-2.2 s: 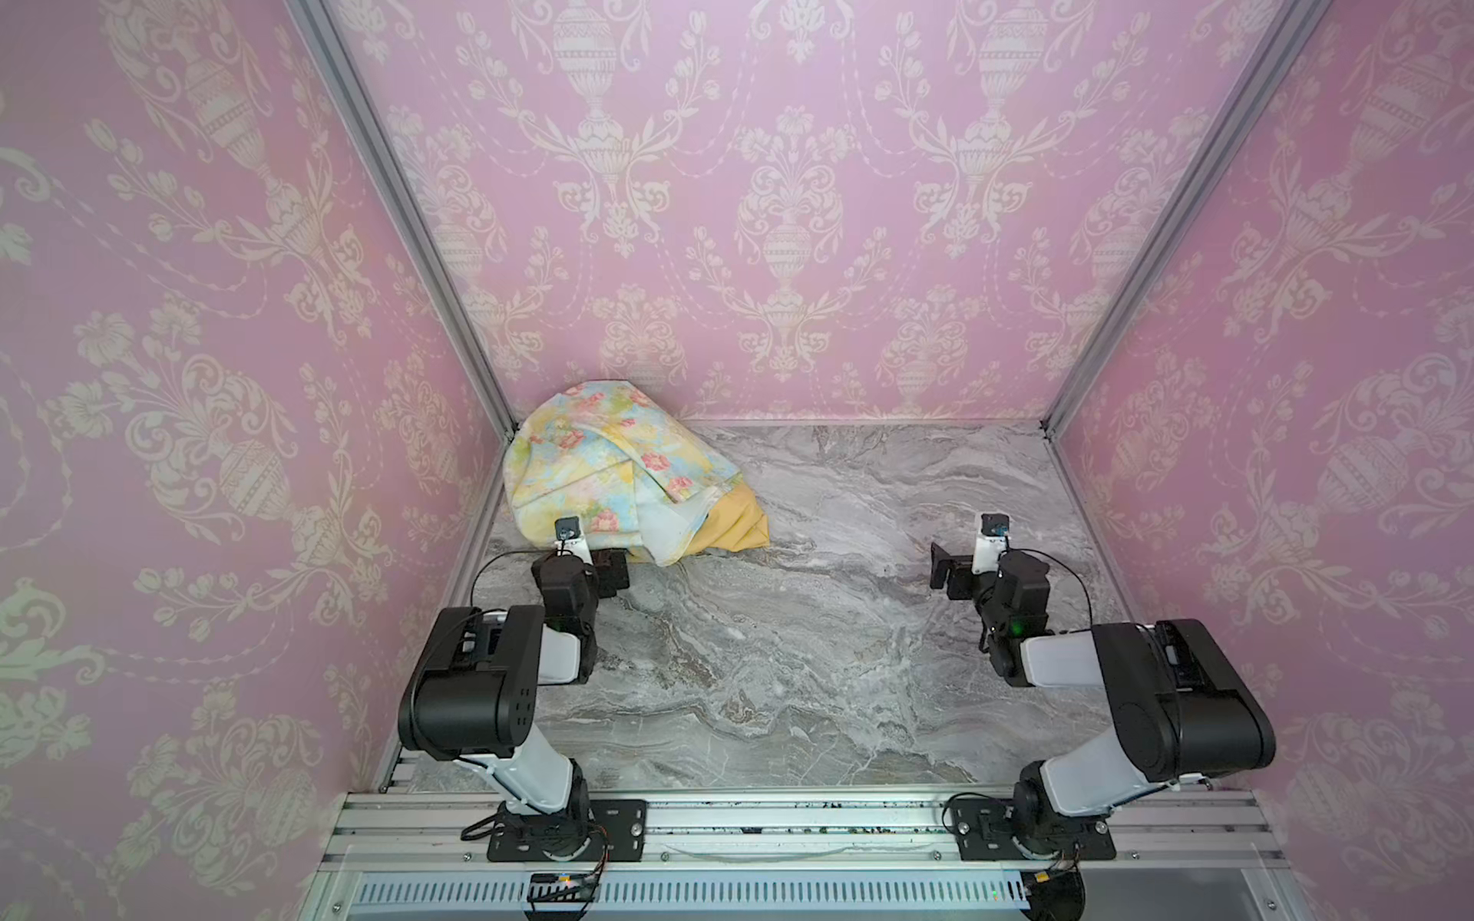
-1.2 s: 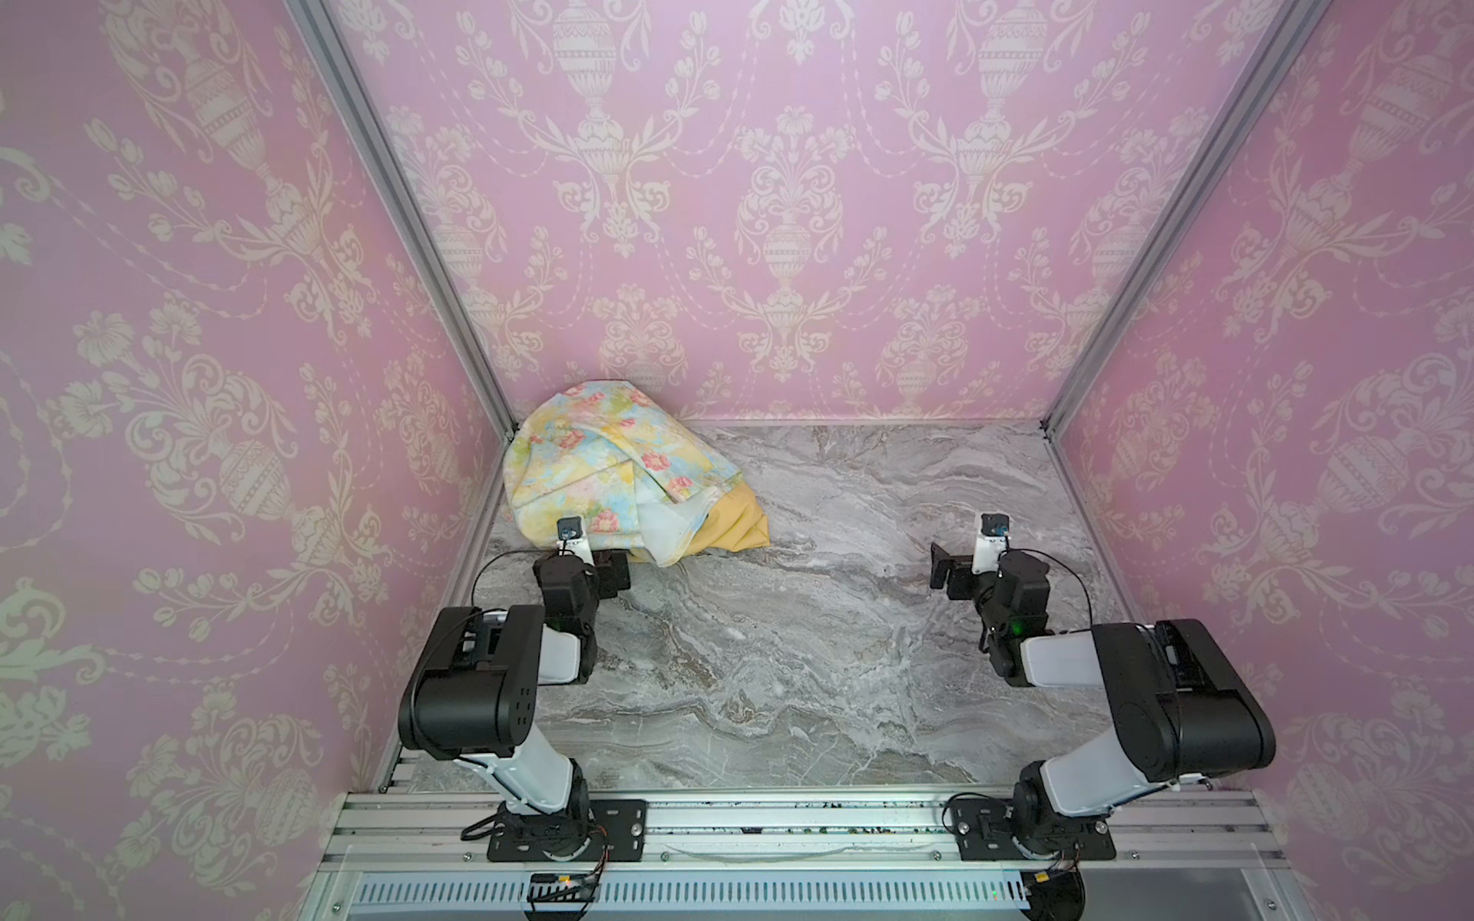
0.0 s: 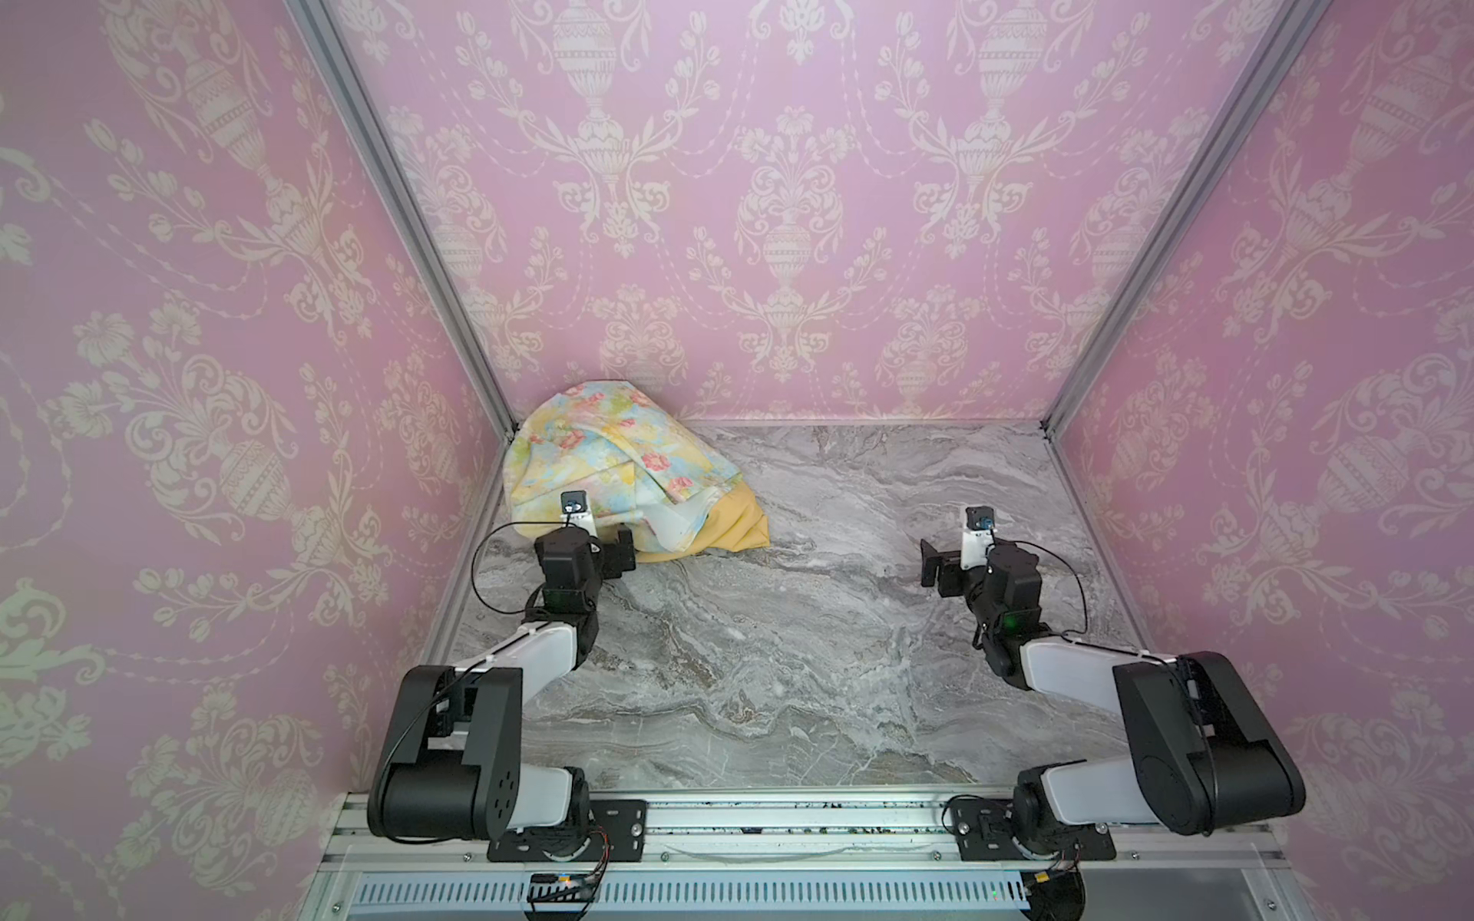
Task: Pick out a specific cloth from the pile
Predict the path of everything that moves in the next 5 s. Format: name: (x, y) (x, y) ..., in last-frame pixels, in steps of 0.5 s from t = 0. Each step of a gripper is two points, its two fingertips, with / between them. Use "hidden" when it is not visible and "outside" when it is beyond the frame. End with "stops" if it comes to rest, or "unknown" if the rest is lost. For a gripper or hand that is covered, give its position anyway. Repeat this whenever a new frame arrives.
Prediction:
yellow cloth: (705, 511) (705, 511) (705, 511) (705, 511) (705, 511) (705, 511) (705, 511) (707, 511) (715, 508) (715, 489) (713, 464)
robot's left gripper: (564, 531)/(622, 526) (559, 531)/(619, 519) (569, 556)/(625, 544) (625, 567)/(678, 568) (688, 547)/(735, 563) (714, 523)/(755, 541) (712, 513)/(751, 529) (732, 513)/(734, 514) (718, 476)/(720, 477) (693, 436)/(696, 436) (692, 403)/(695, 403)
robot's right gripper: (922, 542)/(979, 536) (923, 533)/(982, 527) (861, 523)/(912, 509) (799, 528)/(842, 513) (820, 534)/(865, 526) (854, 542)/(897, 540) (859, 549)/(902, 549) stops

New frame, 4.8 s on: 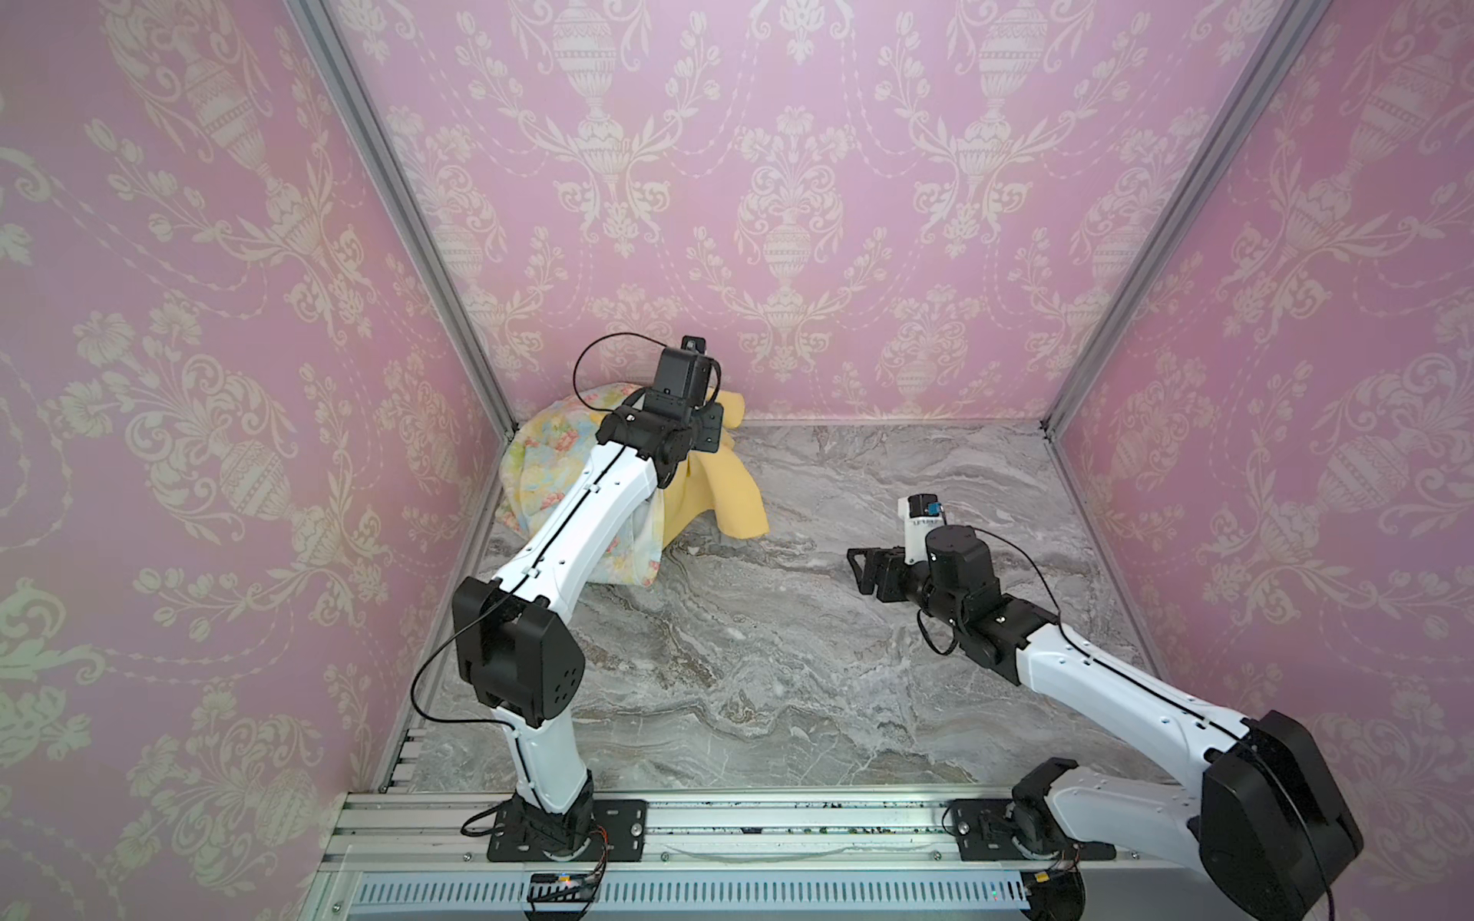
yellow cloth: (712, 472) (716, 447) (740, 477) (760, 504) (769, 518) (779, 521) (790, 513) (802, 499) (899, 490) (1011, 498) (943, 539)
robot's left gripper: (691, 416)/(693, 416) (699, 381)/(701, 382) (729, 399)/(732, 400) (752, 443)/(754, 443) (764, 457)/(766, 458) (770, 460)/(772, 460) (779, 457)/(781, 457) (756, 447)/(801, 457) (727, 466)/(782, 481) (718, 489)/(773, 504) (718, 495)/(772, 510)
robot's right gripper: (848, 553)/(891, 552) (851, 547)/(895, 545) (825, 527)/(869, 513) (785, 480)/(826, 462) (772, 449)/(805, 441) (776, 436)/(786, 436) (781, 435)/(782, 435) (819, 404)/(820, 403) (958, 386)/(960, 386) (1029, 392)/(1031, 393) (988, 472)/(989, 473)

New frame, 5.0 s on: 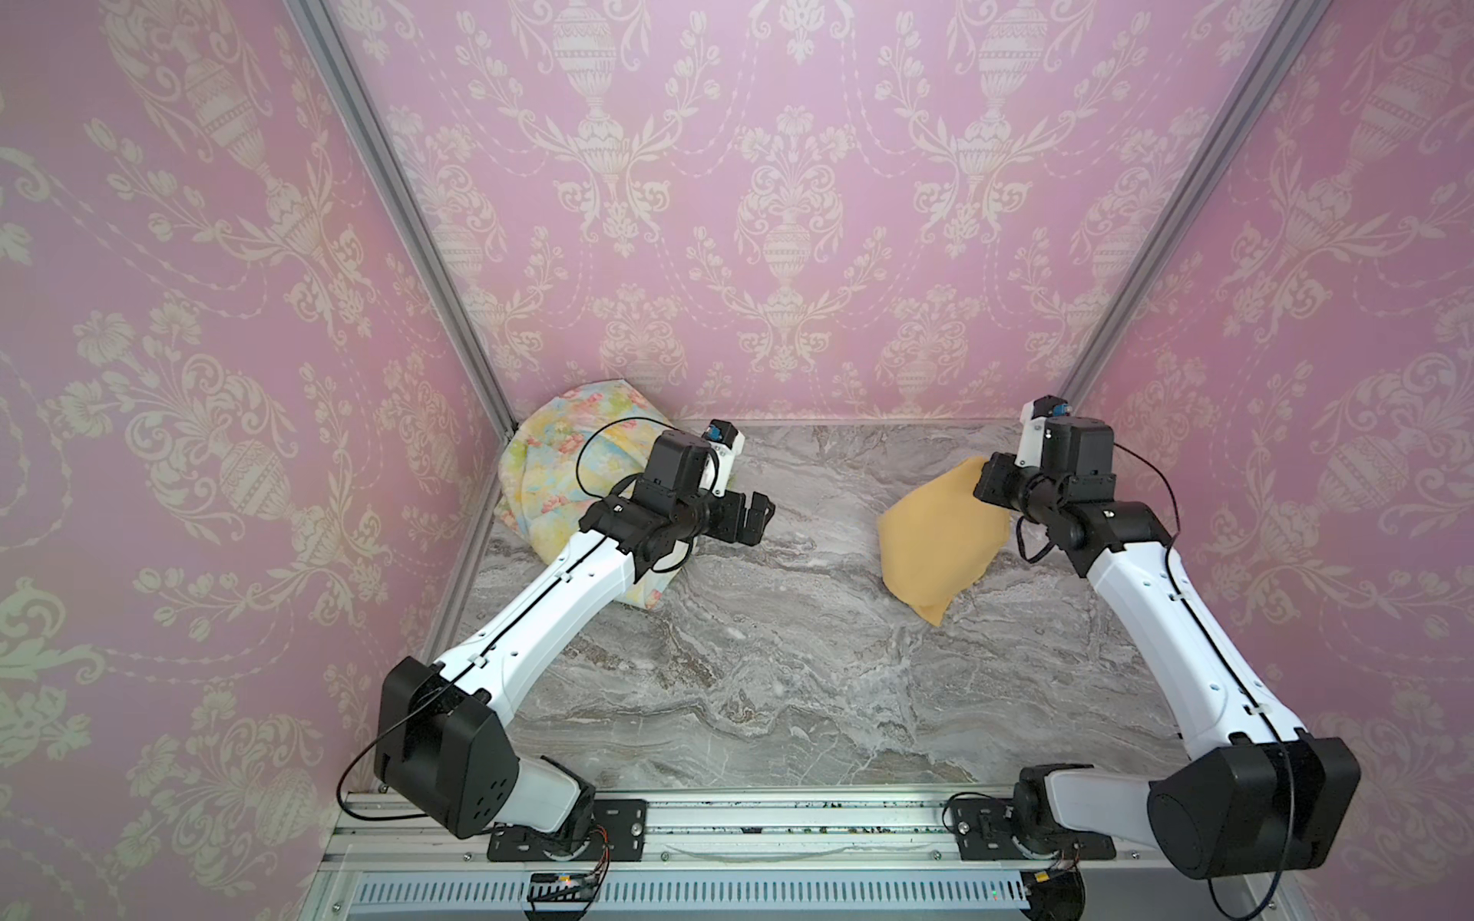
yellow cloth: (944, 536) (933, 576) (898, 573) (894, 578) (900, 580) (900, 580) (919, 583) (940, 578) (959, 551) (978, 524) (985, 514)
robot's left gripper: (718, 495)/(772, 511) (719, 495)/(773, 510) (718, 497)/(772, 512) (718, 500)/(772, 516) (718, 501)/(772, 516) (717, 504)/(771, 519) (715, 504)/(769, 520) (715, 501)/(769, 518) (711, 499)/(765, 516) (703, 497)/(756, 511) (682, 485)/(736, 498)
robot's right gripper: (987, 467)/(988, 468) (984, 531)/(986, 531) (936, 530)/(938, 530) (925, 547)/(935, 547) (919, 497)/(971, 499) (842, 548)/(896, 546) (871, 560)/(923, 565) (895, 556)/(946, 554) (911, 542)/(957, 531) (933, 510)/(978, 501) (949, 496)/(999, 487)

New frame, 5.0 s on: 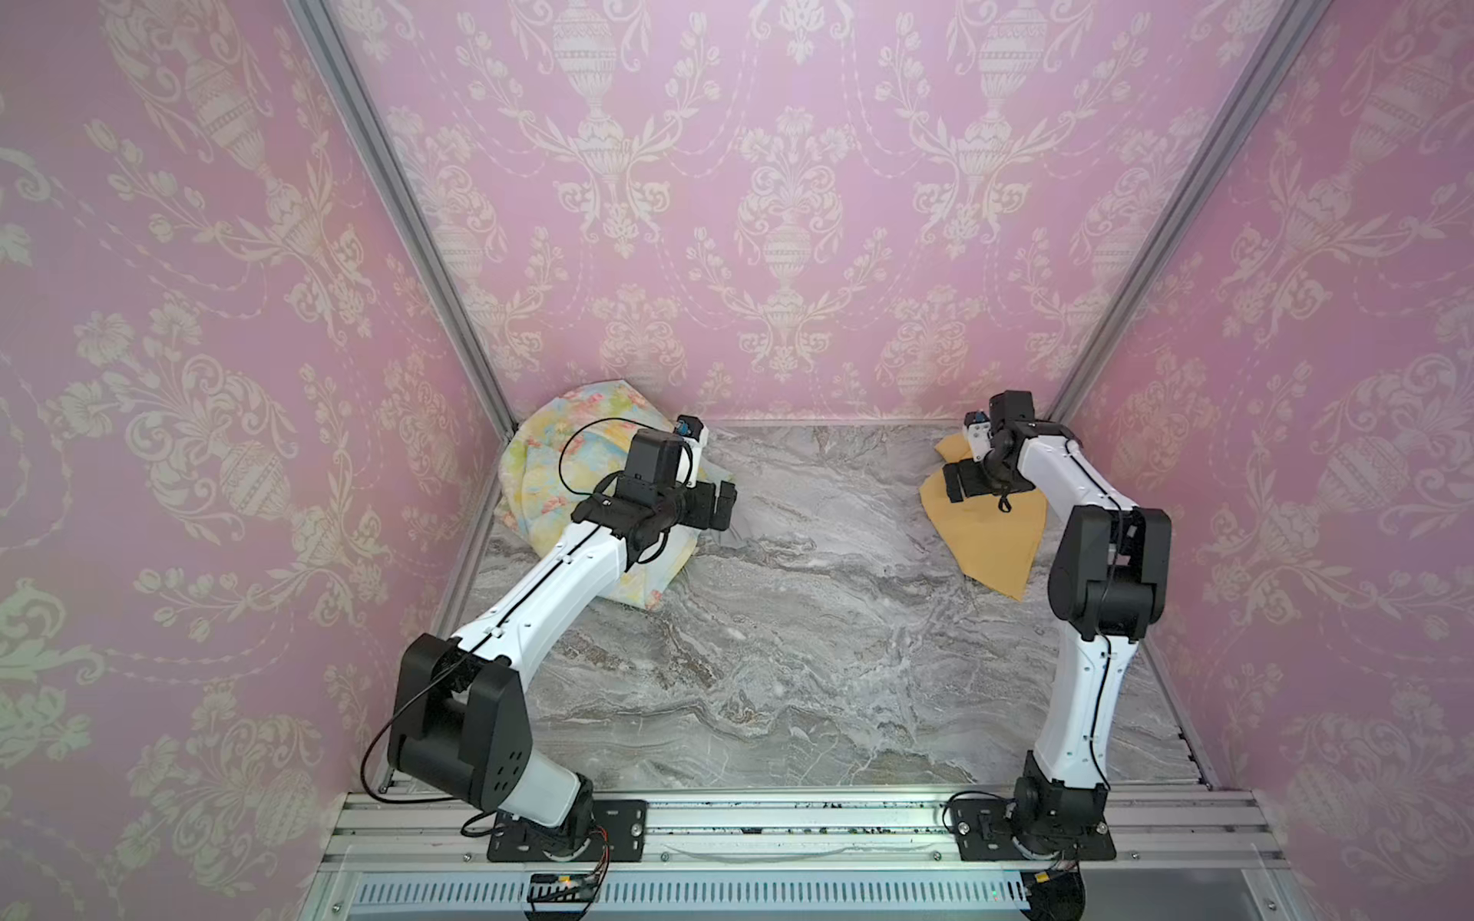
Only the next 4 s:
robot's left gripper: (679, 483)/(734, 495) (632, 460)/(695, 466) (569, 513)/(632, 508) (563, 559)/(622, 555) (542, 561)/(600, 550) (554, 562)/(610, 553) stops
robot's right gripper: (951, 491)/(1001, 483) (952, 443)/(1010, 440) (943, 518)/(1003, 511) (941, 564)/(999, 562) (940, 559)/(997, 557) (934, 557)/(989, 557) (936, 541)/(990, 541) stops

